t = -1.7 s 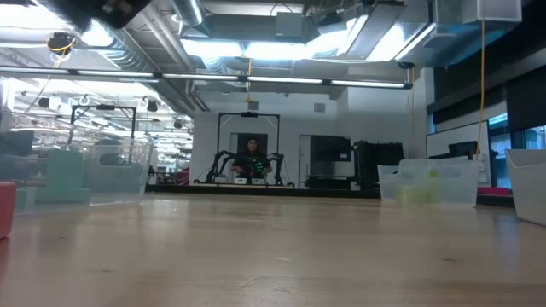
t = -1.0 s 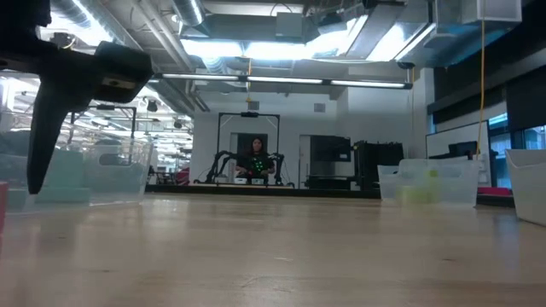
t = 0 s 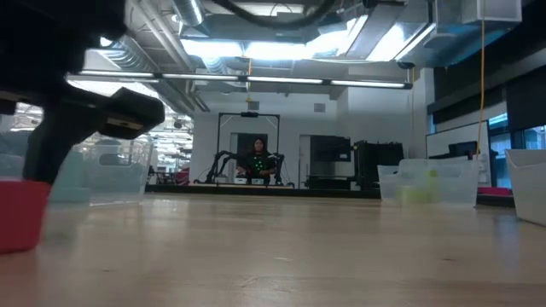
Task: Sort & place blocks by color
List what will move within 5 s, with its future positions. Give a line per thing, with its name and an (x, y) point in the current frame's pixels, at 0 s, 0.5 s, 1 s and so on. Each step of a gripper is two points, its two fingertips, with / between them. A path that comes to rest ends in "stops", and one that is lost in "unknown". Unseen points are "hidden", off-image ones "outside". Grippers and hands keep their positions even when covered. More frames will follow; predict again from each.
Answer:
red block: (12, 216) (98, 143) (184, 71) (253, 13) (256, 14) (282, 14) (342, 12) (401, 11) hidden hidden hidden
robot's left gripper: (15, 230)/outside (153, 79)/(136, 74) (236, 11)/outside (254, 32)/(252, 19) (256, 29)/(254, 15) (260, 29)/(258, 16) (235, 31)/outside outside outside stops
robot's right gripper: outside outside outside/(297, 6) (269, 1)/(276, 29) outside/(270, 23) (265, 1)/(267, 17) (336, 36)/(334, 50) (427, 5)/(424, 23) outside outside outside

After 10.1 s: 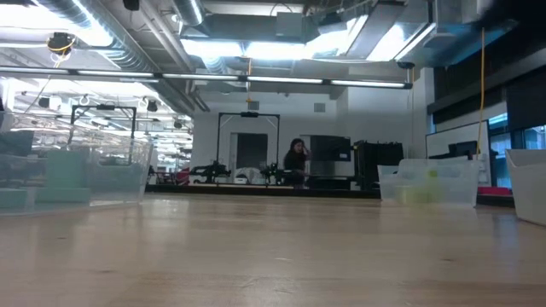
robot's left gripper: outside outside outside outside outside (132, 10)/(132, 10) (139, 34)/(139, 34) (139, 62)/(139, 62) (135, 74)/(135, 74) stops
robot's right gripper: outside/(486, 31) outside outside outside outside outside outside outside outside outside outside

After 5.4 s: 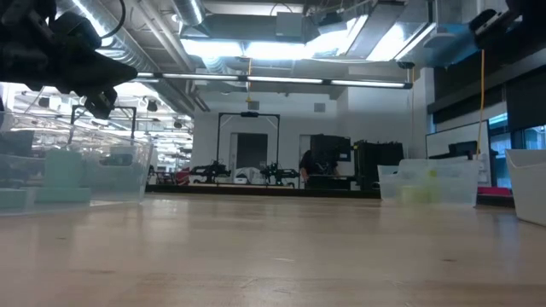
robot's right gripper: outside outside (489, 11)/(489, 11) (465, 49)/(465, 49) (460, 53)/(458, 54) stops

